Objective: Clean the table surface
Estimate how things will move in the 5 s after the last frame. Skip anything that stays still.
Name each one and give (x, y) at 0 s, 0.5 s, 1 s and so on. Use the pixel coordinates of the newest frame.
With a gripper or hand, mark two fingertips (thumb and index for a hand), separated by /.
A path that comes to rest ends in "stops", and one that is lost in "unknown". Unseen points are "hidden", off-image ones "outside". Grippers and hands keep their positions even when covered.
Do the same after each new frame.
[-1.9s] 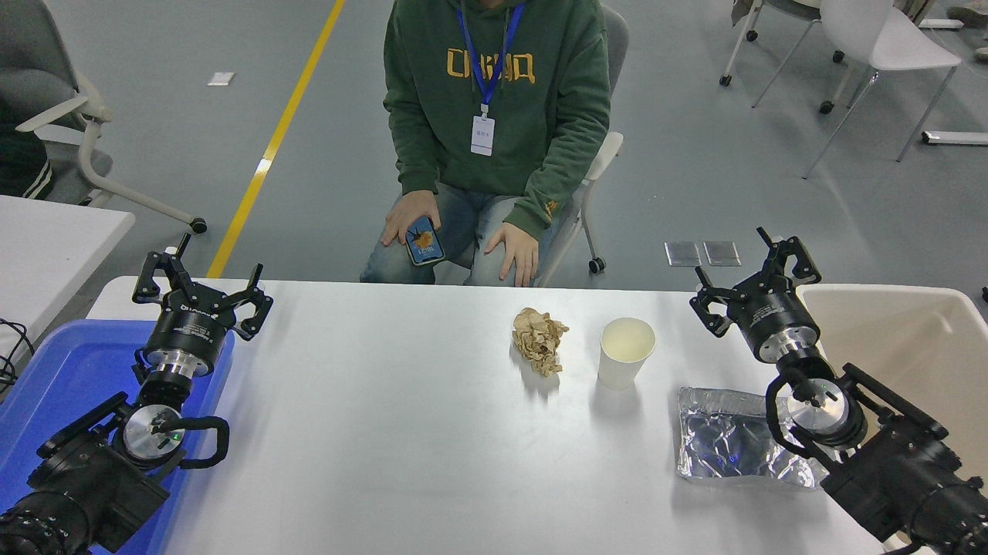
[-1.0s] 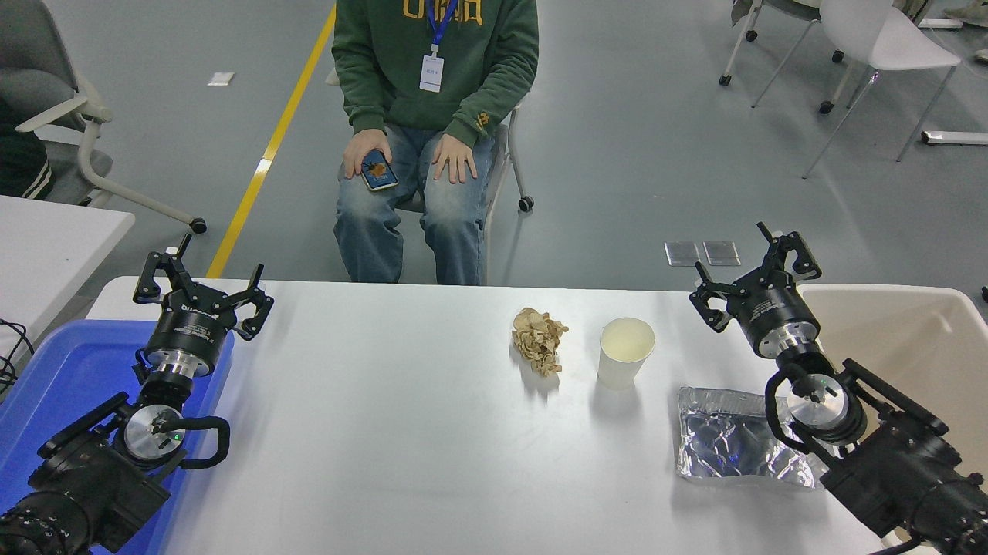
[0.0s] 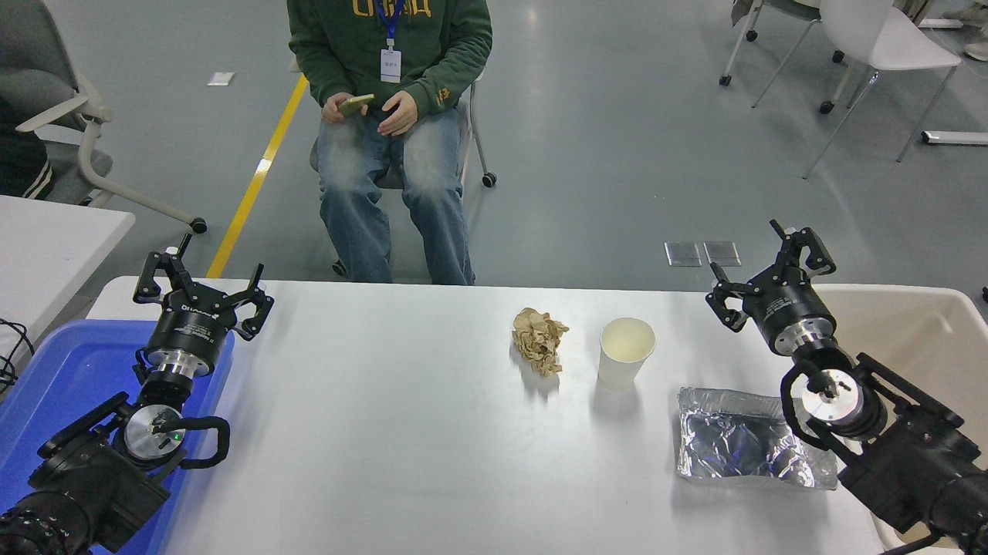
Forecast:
white paper cup: (625, 351) (625, 351) (625, 351) (625, 351) (625, 351) (624, 351) (632, 350) (650, 324) (692, 275) (756, 231) (829, 220)
left hand: (357, 99)/(343, 117) (357, 88)/(367, 105) (384, 44)/(389, 63) (370, 31)/(370, 51) (367, 29)/(370, 51) (372, 32)/(375, 52) (420, 19)/(425, 31) (441, 18)/(448, 28) (444, 24)/(452, 35) stops
right hand: (383, 108)/(378, 131) (389, 122)/(384, 139) (394, 123)/(387, 139) (391, 131)/(387, 148) (391, 128)/(387, 146) (391, 128)/(386, 145) (366, 76)/(352, 84) outside outside outside outside
robot's right gripper: (780, 215)/(723, 253) (748, 183)/(704, 234) (691, 193)/(688, 249) (621, 296)/(658, 333) (620, 329)/(670, 351) (618, 343)/(660, 355) (638, 362)/(638, 362) (653, 334)/(653, 334) (697, 274)/(697, 274) (772, 227)/(772, 227) (825, 214)/(825, 214)

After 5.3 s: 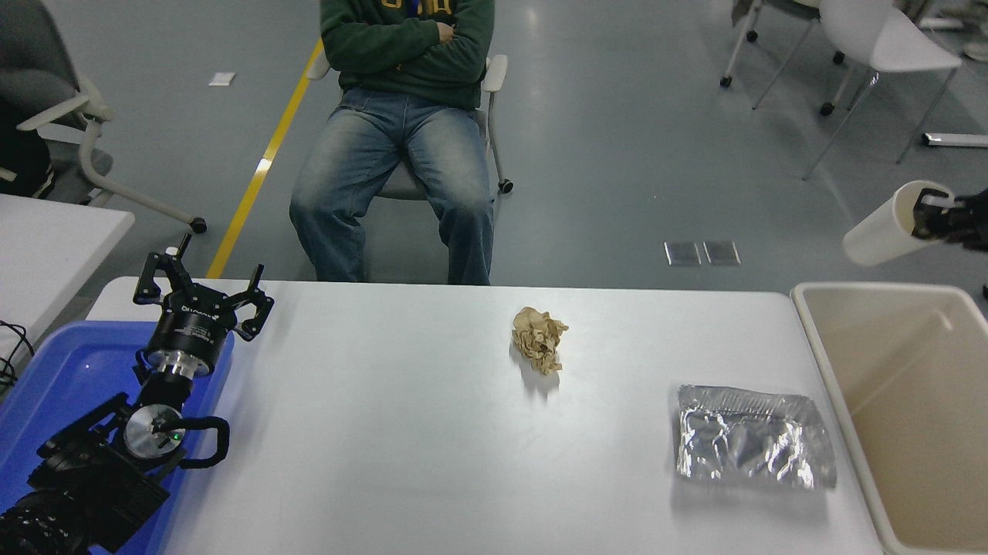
white paper cup: (897, 225) (972, 261) (980, 299) (971, 329) (924, 396) (869, 482) (872, 481) (872, 481) (872, 481) hidden hidden
robot's right gripper: (904, 225)/(904, 225) outside outside outside (961, 322)/outside (964, 310)/outside (892, 257)/(906, 314) (766, 219)/(770, 277) (665, 202)/(643, 262) (663, 219)/(618, 267) (679, 231)/(627, 273)

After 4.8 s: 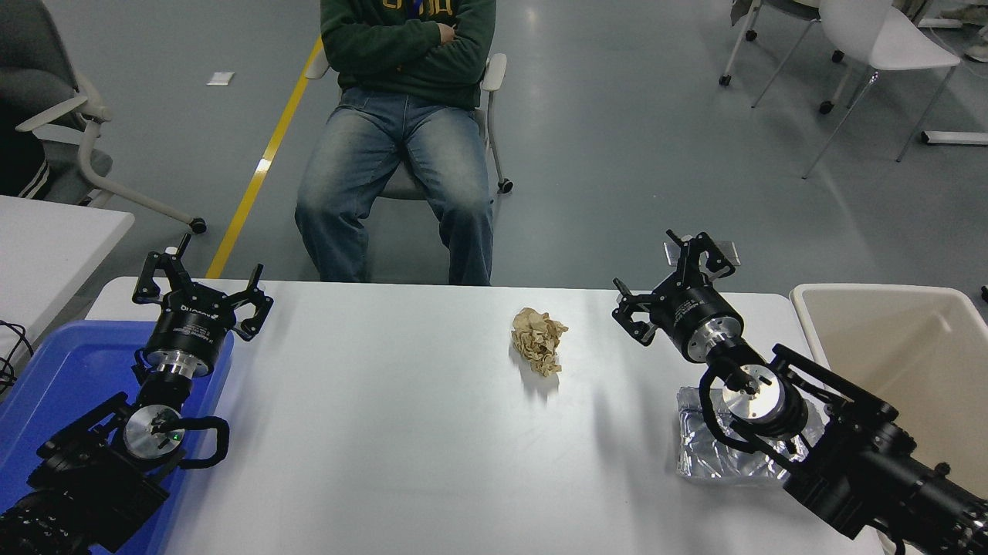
silver foil bag: (755, 438) (755, 438) (755, 438) (755, 438) (755, 438) (755, 438) (755, 438) (755, 438) (769, 442) (788, 437) (793, 391)
robot's right gripper: (675, 227)/(624, 270) (685, 231)/(633, 272) (719, 215)/(673, 265) (806, 208)/(767, 264) (824, 237)/(830, 291) (789, 332)/(828, 360) (779, 403)/(830, 412) (779, 427)/(833, 427) (803, 456)/(818, 454) (828, 455)/(828, 455) (842, 419)/(842, 419)

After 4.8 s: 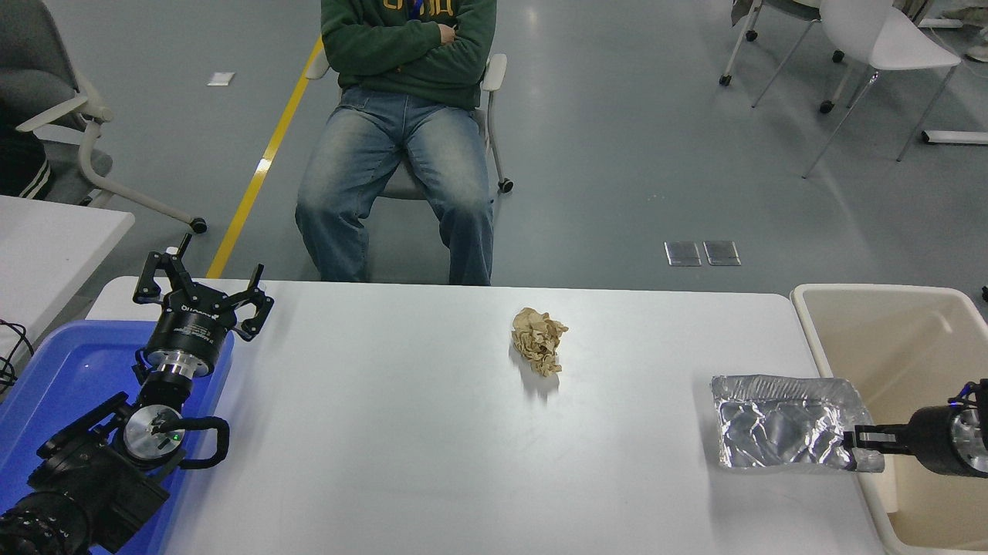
silver foil bag: (793, 422) (793, 337) (795, 261) (828, 220) (861, 219) (889, 234) (910, 269) (934, 296) (948, 313) hidden hidden
robot's right gripper: (836, 442)/(836, 442) (831, 367)/(831, 367) (826, 300)/(826, 300) (861, 260)/(861, 260) (895, 250)/(895, 250) (931, 268)/(931, 268) (954, 301)/(954, 301) outside outside (986, 330)/outside (950, 299)/(962, 354)

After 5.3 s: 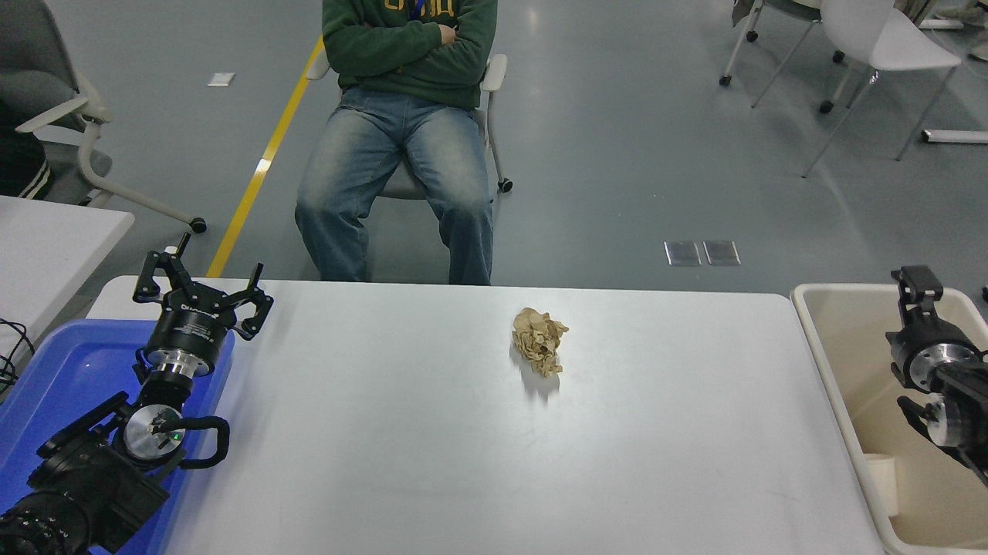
left hand: (445, 26)/(454, 35) (445, 26)/(454, 35) (445, 26)/(454, 35) (445, 26)/(454, 35) (445, 26)/(454, 35) (445, 26)/(454, 36) (446, 26)/(455, 36) (446, 25)/(456, 35) (445, 26)/(454, 35) (446, 29)/(455, 39) (447, 50)/(459, 61)
robot's right gripper: (899, 264)/(892, 318) (783, 206)/(758, 260) (721, 192)/(670, 238) (722, 193)/(660, 231) (702, 200)/(647, 243) (677, 217)/(647, 272) (563, 264)/(587, 307) (533, 308)/(581, 329) (566, 303)/(618, 313) (536, 314)/(587, 329) (525, 338)/(574, 357)

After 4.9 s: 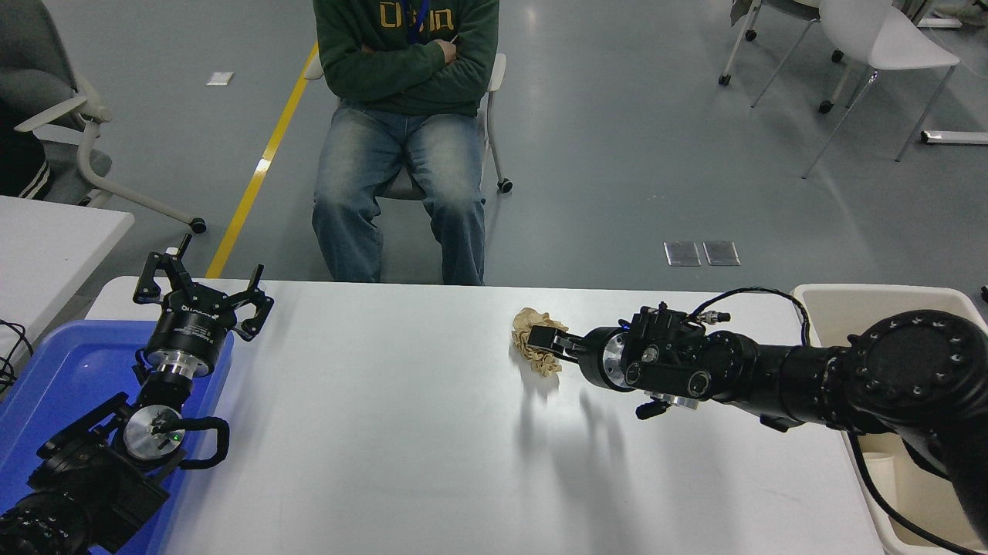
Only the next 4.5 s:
crumpled brown paper: (539, 341) (538, 341) (543, 352) (556, 375) (557, 372) (568, 373) (558, 367) (596, 301) (670, 240) (703, 212)
left hand: (445, 42)/(455, 51) (453, 96)/(465, 110) (453, 135)/(464, 147) (452, 129)/(460, 138) (434, 96)/(435, 106) (429, 93)/(428, 103) (431, 100)/(435, 115) (434, 117)/(441, 131) (443, 135)/(452, 148) (461, 141)/(469, 154)
right hand: outside (419, 200)/(421, 207) (470, 279)/(483, 289) (398, 211)/(394, 225) outside outside (391, 197)/(387, 213) (389, 200)/(387, 216) (391, 220)/(388, 234) (402, 226)/(398, 239)
robot's right gripper: (528, 337)/(577, 356) (519, 324)/(564, 350) (519, 316)/(561, 347) (522, 327)/(566, 354) (541, 364)/(573, 370) (564, 377)/(564, 377) (554, 371)/(554, 371) (584, 312)/(584, 312) (669, 238)/(669, 238) (706, 210)/(706, 210)

